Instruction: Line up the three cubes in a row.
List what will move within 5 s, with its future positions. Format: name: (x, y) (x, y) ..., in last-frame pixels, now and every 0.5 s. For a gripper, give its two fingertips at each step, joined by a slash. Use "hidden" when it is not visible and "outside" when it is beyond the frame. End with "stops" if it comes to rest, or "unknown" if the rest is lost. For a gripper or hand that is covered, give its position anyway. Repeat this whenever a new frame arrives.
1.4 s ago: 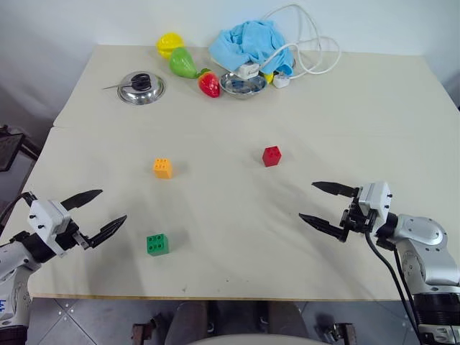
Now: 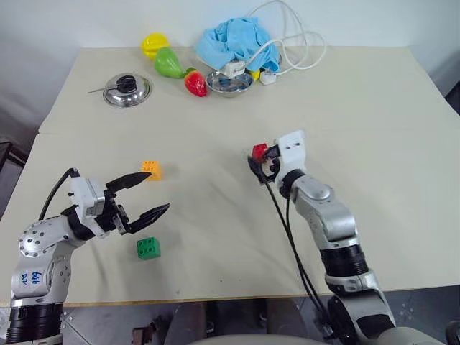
red cube block: (260, 153) (264, 154) (268, 171) (277, 183) (286, 196) (286, 196) (290, 198) stops
green cube block: (149, 248) (150, 247) (150, 247) (150, 247) (150, 247) (151, 246) (153, 246) (156, 241) (189, 225) (229, 207) (250, 196)
orange cube block: (151, 170) (153, 170) (154, 170) (154, 170) (154, 170) (154, 170) (157, 169) (159, 169) (161, 168) (163, 166) hidden
left gripper: (152, 173)/(170, 203) (157, 174)/(175, 206) (161, 177)/(177, 209) (162, 177)/(176, 210) (162, 178)/(175, 212) (90, 213)/(113, 237) (120, 228)/(134, 261) (150, 229)/(158, 251) (188, 215)/(193, 233) (229, 197)/(233, 214) (234, 178)/(237, 200)
right gripper: (264, 149)/(248, 156) (267, 152)/(254, 159) (270, 164)/(262, 179) (276, 171)/(274, 193) (282, 178)/(285, 207) (292, 189)/(298, 233) (302, 198)/(308, 241) (311, 205)/(316, 248) (323, 205)/(321, 246) (336, 203)/(325, 241) (335, 198)/(321, 234)

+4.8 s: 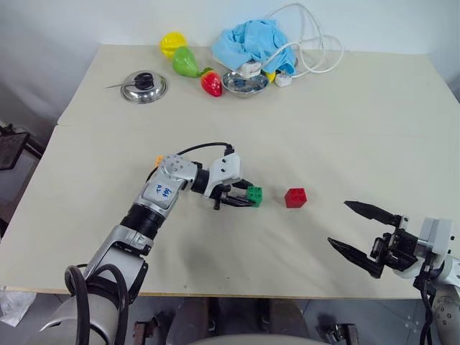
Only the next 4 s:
orange cube block: (165, 165) (156, 170) (161, 168) (159, 168) (173, 179) (192, 192) (204, 195) stops
left gripper: (254, 186)/(257, 203) (175, 166)/(186, 196) (101, 200)/(129, 217) (128, 173)/(159, 181) (160, 172)/(182, 184) (188, 182)/(198, 200) (194, 184)/(200, 206) (168, 185)/(176, 212) (138, 186)/(149, 216)
right gripper: (344, 202)/(328, 238) (315, 185)/(305, 223) (293, 171)/(285, 212) (296, 176)/(288, 215) (304, 188)/(298, 227) (311, 201)/(307, 241) (316, 207)/(314, 248) (320, 203)/(316, 243) (324, 200)/(318, 240)

